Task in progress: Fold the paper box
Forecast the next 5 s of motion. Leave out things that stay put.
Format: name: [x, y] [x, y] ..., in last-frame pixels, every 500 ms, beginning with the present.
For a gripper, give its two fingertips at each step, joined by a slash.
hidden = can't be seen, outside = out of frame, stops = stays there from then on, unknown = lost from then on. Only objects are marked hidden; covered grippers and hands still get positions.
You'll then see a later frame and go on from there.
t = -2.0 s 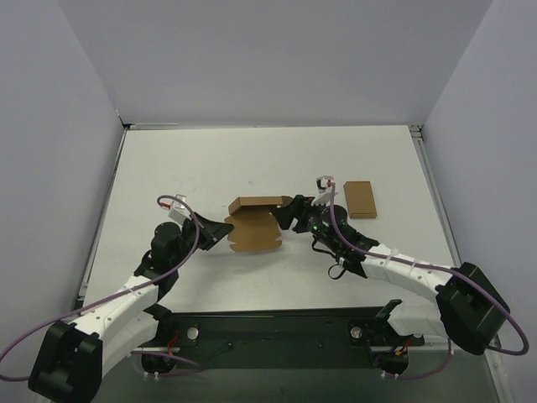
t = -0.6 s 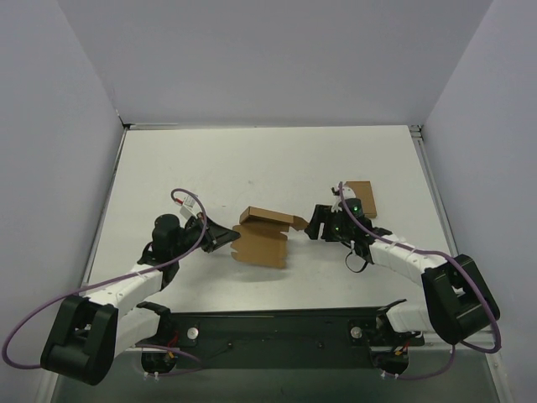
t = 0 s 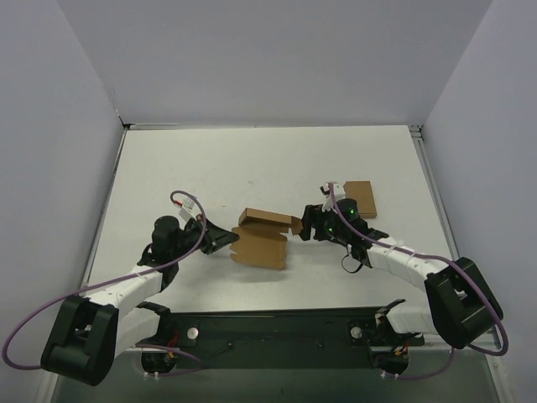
robot's left gripper: [238, 235]/[238, 235] [238, 238]/[238, 238] [240, 241]/[240, 241] [242, 247]/[242, 247] [243, 251]/[243, 251] [244, 253]/[244, 253] [246, 255]/[246, 255] [245, 256]/[247, 254] [233, 237]/[245, 238] [221, 232]/[236, 237] [242, 219]/[255, 238]
robot's right gripper: [295, 228]/[312, 224] [292, 232]/[309, 226] [288, 237]/[303, 230] [284, 238]/[298, 230] [282, 236]/[293, 227] [280, 236]/[291, 227] [279, 238]/[286, 230] [280, 235]/[285, 230] [280, 235]/[285, 230] [282, 239]/[287, 234] [281, 245]/[285, 240]

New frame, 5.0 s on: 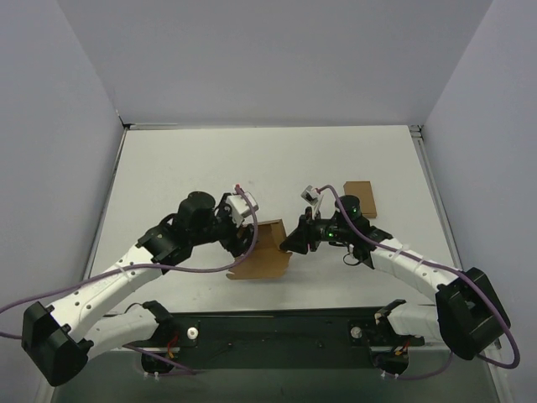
brown cardboard box with lid flap: [263, 249] [262, 253] [263, 256] [268, 261] [268, 264] [268, 266] [269, 265] [270, 264] [273, 261] [281, 256] [283, 252]
robot's left gripper: [244, 220]/[256, 240] [242, 224]/[251, 237] [247, 234]/[247, 234] [249, 238]/[249, 238] [250, 241]/[250, 241] [246, 245]/[246, 245] [247, 245]/[247, 245] [247, 246]/[247, 246] [250, 239]/[253, 244] [244, 218]/[262, 238] [236, 225]/[254, 235]
robot's right gripper: [281, 245]/[285, 240] [280, 248]/[283, 243] [281, 248]/[284, 243] [281, 249]/[287, 240] [282, 241]/[289, 234] [277, 246]/[283, 239] [275, 244]/[282, 236] [276, 242]/[281, 237] [281, 237]/[286, 233] [295, 239]/[300, 236] [295, 230]/[299, 228]

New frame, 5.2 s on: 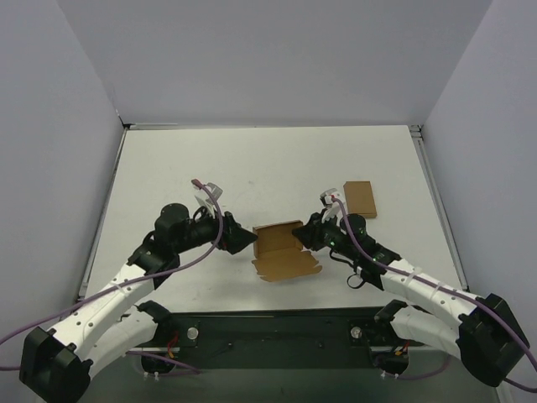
robot's left gripper: [240, 225]/[256, 235] [249, 232]/[261, 239] [262, 241]/[267, 245] [260, 239]/[266, 244] [259, 237]/[265, 241] [257, 233]/[263, 237] [257, 233]/[263, 237] [257, 232]/[263, 236] [259, 233]/[264, 237] stops
robot's right gripper: [294, 230]/[298, 228] [292, 231]/[296, 228] [290, 231]/[295, 229] [291, 230]/[295, 227] [292, 229]/[296, 226] [284, 235]/[297, 229] [291, 231]/[306, 225] [308, 224]/[319, 222] [297, 225]/[306, 221] [292, 226]/[301, 222] [290, 228]/[296, 224]

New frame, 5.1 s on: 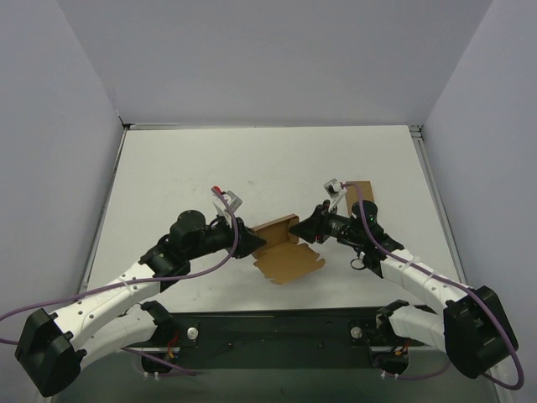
brown cardboard box with lid flap: [284, 249] [280, 248] [277, 246] [276, 245] [269, 243] [258, 239] [253, 237] [252, 236] [251, 233] [252, 229] [254, 224]
robot's left gripper: [261, 235]/[266, 240] [258, 237]/[263, 241] [254, 235]/[260, 240] [252, 234]/[259, 238] [246, 229]/[253, 232] [242, 243]/[250, 243] [228, 246]/[246, 243] [216, 238]/[233, 234] [219, 236]/[233, 233] [211, 258]/[225, 254] [208, 237]/[226, 231]
robot's right gripper: [291, 228]/[295, 225] [288, 229]/[292, 227] [284, 226]/[288, 224] [282, 223]/[286, 221] [286, 230]/[304, 221] [296, 238]/[315, 233] [296, 254]/[315, 251] [285, 256]/[302, 254] [283, 257]/[300, 255] [279, 257]/[296, 254] [277, 256]/[295, 252]

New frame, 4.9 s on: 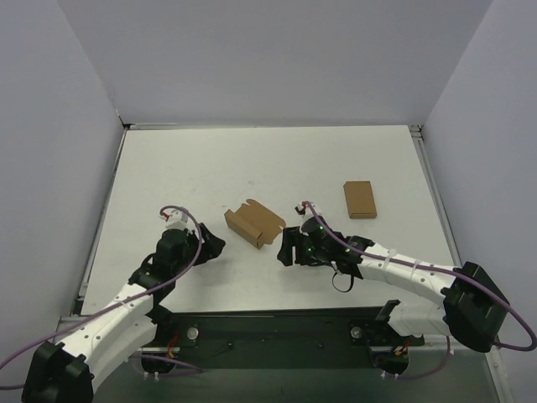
brown cardboard box with lid flap: [254, 224] [255, 224] [255, 224] [256, 224] [254, 228] [251, 238] [251, 238] [251, 236] [253, 232] [252, 234] [251, 241]
robot's left gripper: [207, 247]/[223, 241] [212, 203]/[231, 198] [212, 209]/[229, 205] [213, 212]/[228, 208] [212, 223]/[226, 220] [210, 245]/[225, 242] [220, 212]/[238, 214] [225, 207]/[241, 211] [220, 216]/[236, 220] stops
robot's right gripper: [278, 256]/[296, 253] [276, 256]/[295, 252] [276, 256]/[294, 252] [276, 256]/[294, 252] [276, 256]/[294, 252] [277, 254]/[295, 250] [279, 248]/[296, 245] [272, 243]/[285, 239] [273, 234]/[277, 232] [277, 236]/[279, 235] [280, 243]/[281, 241]

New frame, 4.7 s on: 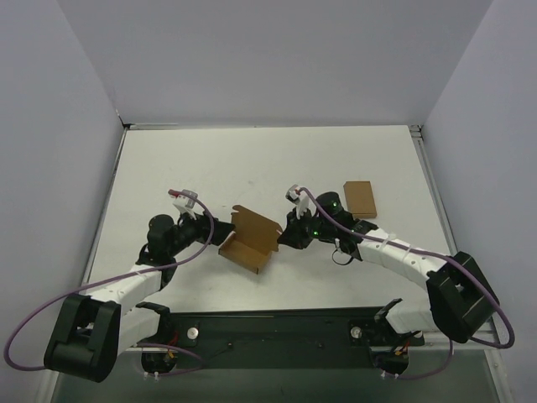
brown cardboard box with lid flap: [250, 239] [252, 242] [254, 245] [256, 248] [260, 243] [265, 240] [267, 237] [268, 235] [269, 238] [270, 238] [271, 228]
robot's left gripper: [218, 219]/[234, 224] [222, 220]/[235, 226] [230, 226]/[237, 231] [237, 230]/[237, 230] [242, 228]/[242, 228] [245, 229]/[245, 229] [248, 228]/[248, 228] [252, 223]/[252, 223] [252, 226]/[252, 226] [253, 232]/[253, 232] [255, 214]/[255, 214]
robot's right gripper: [278, 240]/[280, 238] [281, 246]/[282, 244] [281, 247]/[282, 245] [283, 245]/[285, 243] [286, 235]/[288, 233] [286, 234]/[289, 232] [287, 230]/[291, 229] [290, 225]/[293, 225] [289, 231]/[293, 231] [291, 236]/[294, 236] [292, 221]/[295, 221]

